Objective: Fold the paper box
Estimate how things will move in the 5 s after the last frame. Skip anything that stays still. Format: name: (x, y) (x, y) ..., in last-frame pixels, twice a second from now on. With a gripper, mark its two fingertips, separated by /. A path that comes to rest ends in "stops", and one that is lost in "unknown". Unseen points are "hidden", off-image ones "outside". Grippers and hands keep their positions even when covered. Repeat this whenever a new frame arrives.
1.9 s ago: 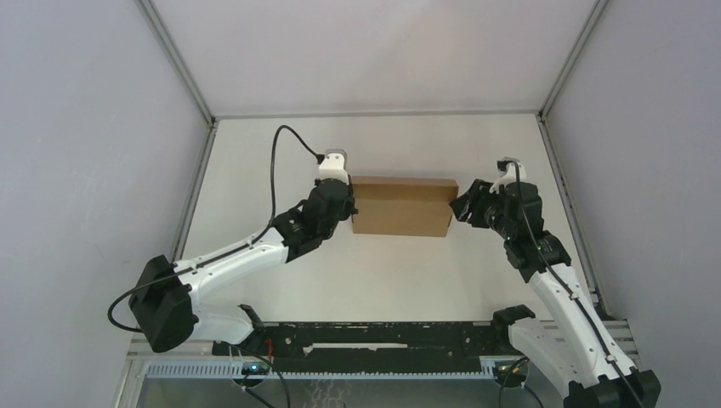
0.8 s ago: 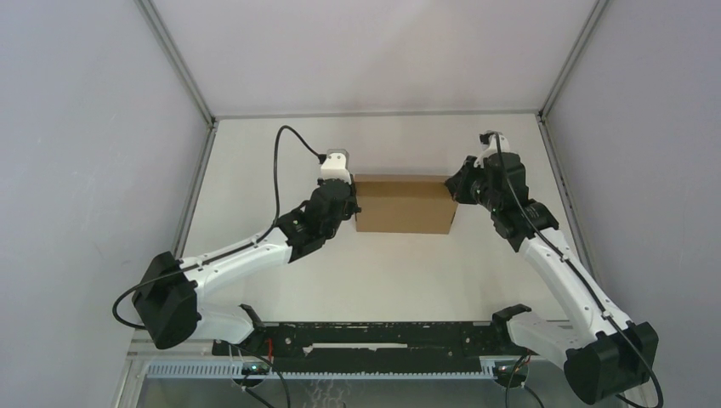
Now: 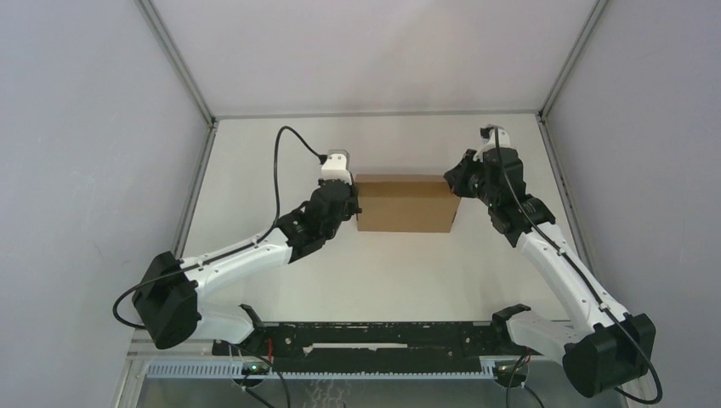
brown cardboard box: (407, 203) (411, 204) (419, 206) (421, 208) (422, 208) (421, 208) stops
robot's left gripper: (355, 188)/(357, 188) (355, 189)/(360, 190) (357, 192)/(370, 193) (369, 195)/(372, 195) (357, 193)/(375, 195) (359, 196)/(378, 201) (371, 193)/(388, 200) (368, 213)/(383, 224) (356, 196)/(370, 206) (375, 184)/(375, 184) (379, 205)/(379, 206)

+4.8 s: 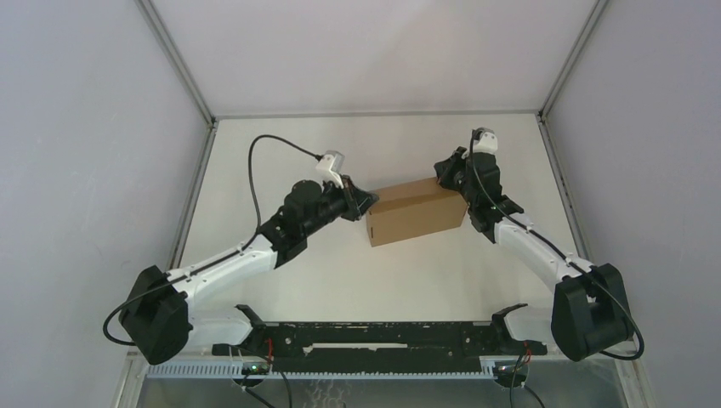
robot's left gripper: (377, 196)/(378, 196) (387, 217)/(387, 217) (379, 221)/(379, 221) (384, 206)/(385, 206) (389, 223)/(390, 223) (385, 213)/(386, 214) (391, 190)/(392, 191) (400, 199)/(401, 199) stops
robot's right gripper: (436, 166)/(436, 166) (434, 166)/(434, 166) (438, 169)/(438, 169) (441, 172)/(441, 172) (440, 172)/(440, 172) (442, 172)/(442, 172) (439, 173)/(439, 173) (442, 172)/(442, 172) (467, 159)/(467, 159) (469, 185)/(469, 185) (482, 183)/(482, 183)

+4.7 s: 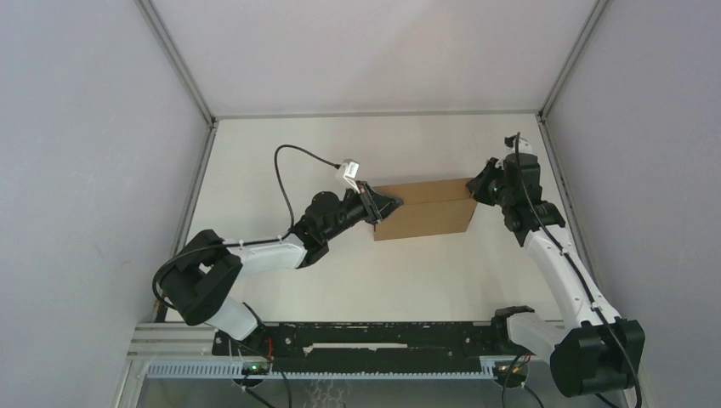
brown cardboard box: (425, 208) (422, 206) (420, 205) (417, 202) (413, 196) (410, 194) (408, 192) (407, 190) (410, 184) (404, 191) (394, 204)
robot's left gripper: (399, 200)/(400, 200) (397, 199)/(398, 199) (396, 198)/(397, 198) (390, 192)/(391, 192) (388, 186)/(390, 186) (373, 183)/(378, 184) (362, 181)/(367, 181) (364, 185)/(366, 185) (366, 176)/(369, 176) (356, 173)/(365, 172) (347, 175)/(359, 174)
robot's right gripper: (471, 184)/(471, 184) (483, 184)/(483, 184) (475, 188)/(475, 188) (468, 182)/(468, 182) (451, 182)/(451, 182) (449, 181)/(449, 181) (447, 180)/(447, 180) (446, 187)/(446, 187) (455, 178)/(455, 178) (460, 149)/(469, 150) (450, 163)/(462, 164)

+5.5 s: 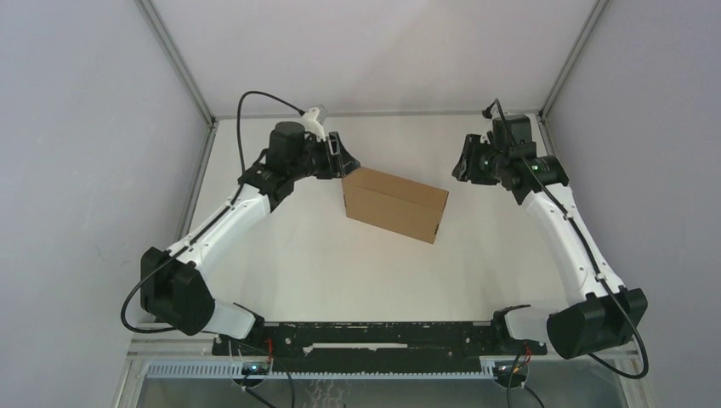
robot's left gripper: (344, 164)/(358, 163) (328, 173)/(344, 174) (333, 176)/(347, 177) (336, 174)/(349, 175) (338, 171)/(351, 171) (335, 188)/(348, 188) (323, 238)/(338, 238) (296, 209)/(327, 207) (258, 195)/(291, 188) (235, 212)/(266, 203) (234, 201)/(266, 195)
robot's right gripper: (454, 173)/(468, 174) (437, 201)/(451, 202) (437, 203)/(451, 203) (436, 200)/(450, 201) (438, 183)/(450, 185) (437, 193)/(447, 194) (442, 245)/(454, 246) (446, 198)/(474, 202) (454, 178)/(484, 182) (476, 190)/(506, 194) (483, 204)/(512, 210)

